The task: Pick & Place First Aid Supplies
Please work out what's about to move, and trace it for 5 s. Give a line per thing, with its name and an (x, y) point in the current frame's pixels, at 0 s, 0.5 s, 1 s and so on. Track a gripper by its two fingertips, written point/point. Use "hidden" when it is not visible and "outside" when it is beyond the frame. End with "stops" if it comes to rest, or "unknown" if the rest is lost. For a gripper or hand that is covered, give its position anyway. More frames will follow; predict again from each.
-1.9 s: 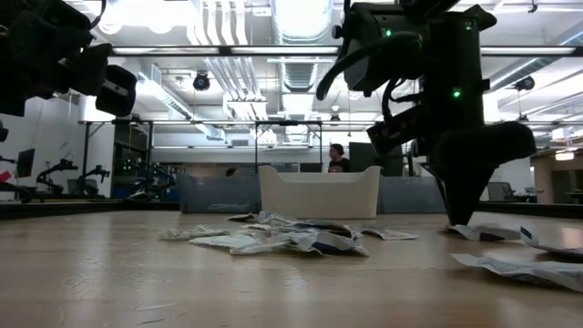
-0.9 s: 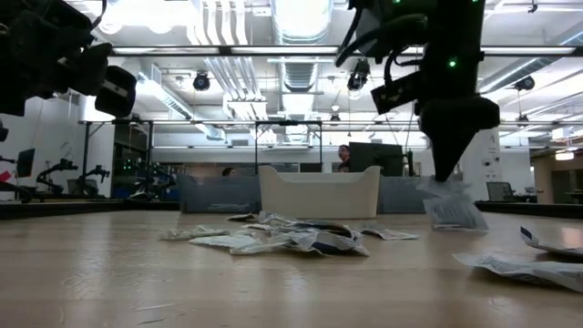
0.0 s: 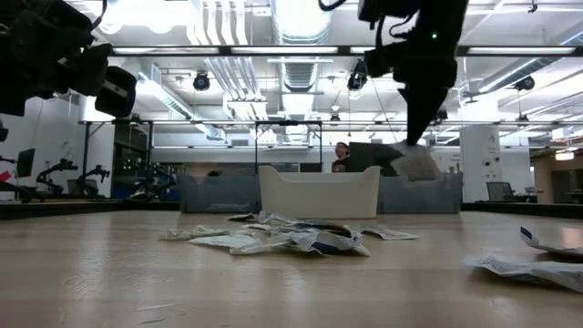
small white packet: (409, 149) (432, 159) (342, 138) (324, 160) hidden hidden hidden hidden hidden hidden hidden
blue and white packet: (416, 166) (478, 231) (478, 231) (478, 231) (478, 231) (478, 231) (478, 231) (478, 231) (478, 231) (482, 233) (466, 225)
robot's right gripper: (412, 143)/(412, 143) (424, 155)/(424, 155) (335, 133)/(335, 133) (326, 163)/(326, 163) (331, 172)/(331, 172) (367, 130)/(371, 136) (461, 149)/(456, 155) (480, 207)/(465, 205) (465, 217)/(452, 215) (473, 236)/(465, 234) (467, 235)/(467, 235)

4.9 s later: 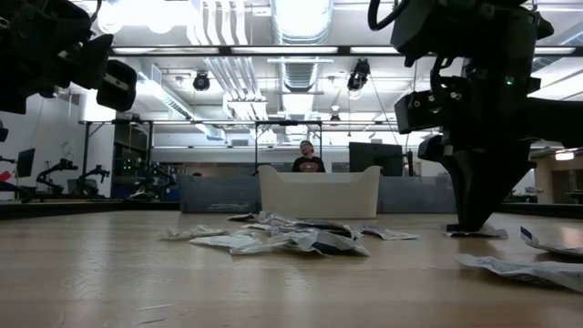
blue and white packet: (475, 231) (427, 200) (302, 99) (323, 136) (335, 169) hidden hidden hidden hidden hidden hidden
robot's left gripper: (112, 45)/(94, 33) (111, 45)/(94, 33) (111, 45)/(94, 33) (111, 45)/(94, 33) (140, 61)/(129, 52) (146, 70)/(135, 61) stops
robot's right gripper: (468, 235)/(467, 235) (425, 199)/(425, 199) (306, 102)/(306, 102) (323, 133)/(323, 133) (334, 166)/(334, 166) (329, 173)/(329, 172) (325, 163)/(323, 162) (350, 140)/(344, 145) (472, 123)/(447, 135) (537, 179)/(497, 189) (576, 245)/(531, 247)

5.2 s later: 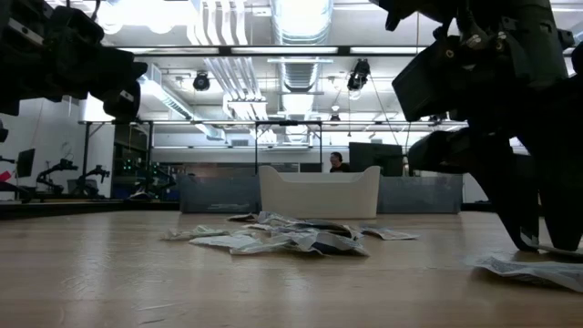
curled blue and white packet: (556, 246) (541, 249) (417, 159) (293, 68) hidden hidden hidden hidden hidden hidden hidden
robot's right gripper: (567, 286)/(533, 281) (502, 261)/(502, 261) (379, 120)/(379, 120) (289, 67)/(289, 67) (338, 171)/(338, 171) (340, 186)/(340, 186) (333, 173)/(333, 172) (342, 106)/(338, 118) (388, 74)/(386, 92) (455, 96)/(457, 122) (504, 121)/(503, 144)

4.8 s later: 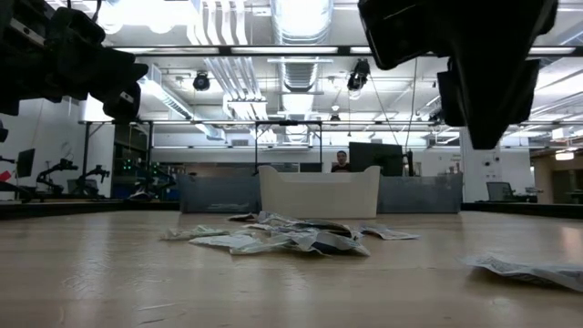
white printed packet: (528, 272) (528, 272) (512, 291) (514, 272) (517, 254) (520, 244) (525, 246) (526, 247) (528, 247) (490, 219) (426, 176)
robot's right gripper: (480, 125)/(482, 148) (512, 176)/(513, 195) outside outside (513, 266)/(513, 265) (513, 251)/(515, 245) (506, 208)/(512, 204) (521, 216)/(527, 214) (534, 278)/(539, 266) (539, 284)/(539, 281) (335, 73)/(335, 73)

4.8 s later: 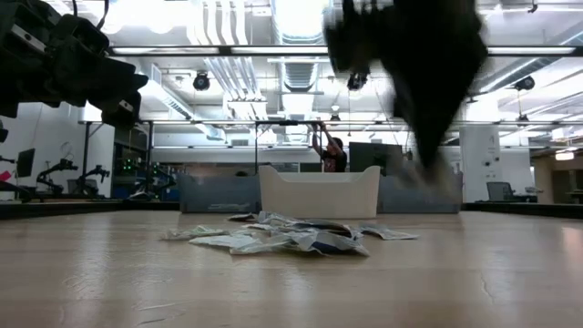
robot's right gripper: (439, 185)/(439, 185) (298, 53)/(298, 54) (326, 148)/(326, 148) (328, 187)/(328, 187) (324, 144)/(324, 143) (318, 102)/(319, 105) (315, 66)/(314, 77) (329, 16)/(327, 38) (342, 24)/(346, 49) (329, 33)/(334, 58) (339, 137)/(337, 155)

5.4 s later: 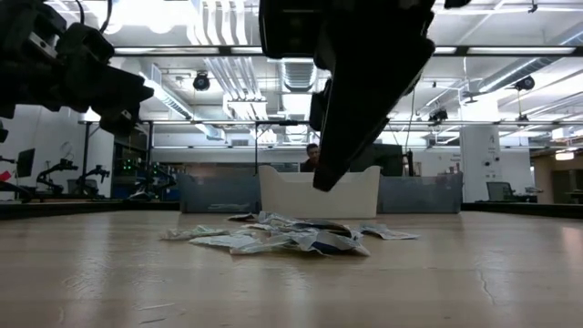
crumpled blue and white packet: (330, 242) (332, 246) (329, 249) (333, 246) (342, 237) (318, 181) (295, 126) (315, 157) (324, 170) hidden hidden
long white wrapper: (271, 245) (272, 246) (271, 245) (277, 245) (294, 246) (295, 250) stops
robot's left gripper: (151, 97)/(143, 89) (151, 101)/(143, 93) (151, 102)/(143, 93) (151, 102)/(143, 94) (151, 102)/(143, 94) (150, 104)/(143, 96) (150, 104)/(143, 96) (151, 104)/(143, 96) (156, 108)/(150, 100) stops
robot's right gripper: (330, 170)/(324, 186) (345, 239)/(338, 243) (339, 263)/(337, 261) (349, 267)/(348, 266) (355, 213)/(355, 213) (287, 100)/(287, 100) (296, 126)/(296, 126) (317, 159)/(317, 159) (327, 169)/(327, 169) (327, 168)/(328, 169) (335, 135)/(334, 144)

